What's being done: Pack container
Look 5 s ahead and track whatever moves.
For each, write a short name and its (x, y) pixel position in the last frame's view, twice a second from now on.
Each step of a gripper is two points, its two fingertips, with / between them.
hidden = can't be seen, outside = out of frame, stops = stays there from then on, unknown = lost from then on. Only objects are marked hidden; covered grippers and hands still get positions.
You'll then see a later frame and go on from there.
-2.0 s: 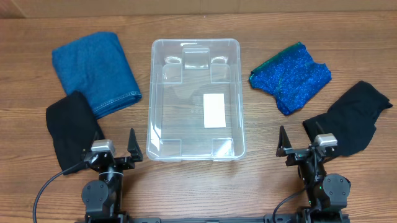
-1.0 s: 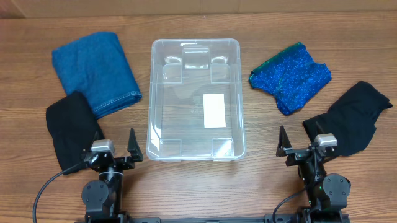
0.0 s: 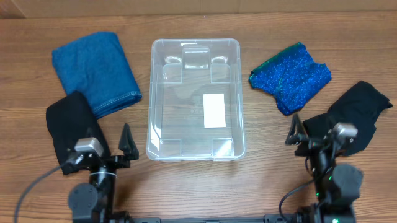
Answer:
blue sequined cloth: (291, 77) (291, 77) (291, 77) (276, 65) (258, 50) (240, 42) (221, 64) (202, 86) (198, 90) stops
robot's left gripper: (92, 129)/(125, 124) (91, 114)/(125, 103) (96, 110)/(128, 100) stops
robot's right gripper: (296, 115)/(328, 118) (305, 71)/(334, 83) (300, 88)/(320, 103) (300, 87)/(307, 93) (304, 75)/(305, 75) (229, 55)/(230, 55) (191, 79)/(193, 78) (219, 69)/(249, 61) (380, 70)/outside (353, 123)/(366, 149) (339, 131)/(343, 139)

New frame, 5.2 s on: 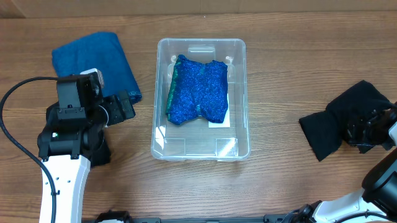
small black cloth: (334, 130) (329, 103) (226, 69) (213, 86) stops
small black cloth: (359, 104) (356, 105) (356, 105) (356, 105) (356, 105) (348, 101) (307, 83) (266, 66) (236, 92) (208, 129) (207, 132)
robot's left gripper: (96, 109)/(128, 98) (96, 107)/(128, 97) (95, 107)/(128, 97) (96, 107)/(128, 97) (96, 107)/(128, 97) (96, 107)/(128, 97) (96, 108)/(128, 97) (96, 108)/(128, 97) (96, 108)/(128, 98) (96, 109)/(128, 98) (51, 147)/(73, 119)
robot's right gripper: (339, 133)/(340, 134) (338, 97)/(338, 98) (232, 73)/(232, 72) (206, 85)/(231, 78) (365, 41)/(395, 67) (347, 104)/(360, 128) (343, 105)/(343, 107) (290, 58)/(292, 58) (219, 129)/(219, 127) (209, 120)/(218, 91) (294, 50)/(332, 47)

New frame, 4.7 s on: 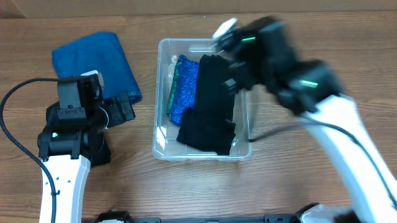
large folded black cloth: (77, 133) (77, 133) (98, 114) (124, 90) (184, 97) (195, 122) (200, 127) stops
folded blue jeans: (96, 76) (96, 76) (96, 76) (96, 76) (96, 76) (96, 76) (96, 76) (96, 76) (99, 75) (105, 73) (111, 72)
robot's left gripper: (95, 112)/(128, 101) (28, 161)/(41, 129) (63, 153)/(75, 133) (69, 116)/(70, 115) (184, 105)/(185, 106) (195, 119)/(196, 120) (199, 128)/(200, 131) (157, 72)/(183, 93) (43, 80)/(75, 62) (63, 96)/(78, 77) (89, 79)/(91, 76)
robot's right gripper: (231, 66)/(261, 38) (294, 50)/(331, 48) (293, 50)/(329, 49) (293, 51)/(329, 50) (313, 48)/(349, 54) (317, 48)/(353, 55) (317, 48)/(353, 56) (317, 49)/(353, 56) (317, 49)/(353, 56) (316, 51)/(352, 58) (315, 53)/(352, 61)

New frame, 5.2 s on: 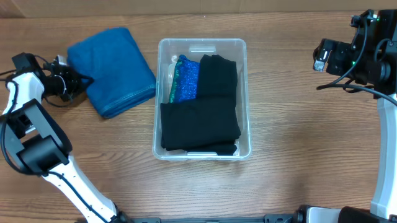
folded blue jeans: (113, 71) (138, 50) (162, 66) (186, 83) (201, 94) (202, 95) stops
robot's left gripper: (92, 80)/(92, 79) (125, 36)/(128, 36) (215, 62)/(217, 62) (187, 84)/(195, 83) (167, 49)/(167, 49) (180, 86)/(180, 86) (174, 67)/(181, 68) (70, 66)/(107, 54) (70, 125)/(110, 116) (86, 168)/(123, 160) (86, 168)/(123, 160)
robot's right gripper: (315, 54)/(351, 61) (318, 52)/(355, 59) (319, 52)/(355, 60) (318, 53)/(355, 60) (318, 53)/(355, 60) (318, 53)/(355, 60) (317, 52)/(354, 58) (290, 48)/(323, 49) (298, 85)/(335, 83) (290, 148)/(324, 147) (290, 147)/(326, 143)

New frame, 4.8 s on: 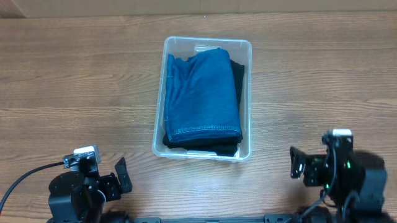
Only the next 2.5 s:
robot's left gripper: (86, 168)/(123, 160) (86, 168)/(123, 160) (86, 168)/(123, 160) (86, 163)/(123, 156) (94, 134)/(128, 130) (94, 133)/(128, 130)
robot's right gripper: (292, 150)/(327, 149) (283, 127)/(317, 121) stops

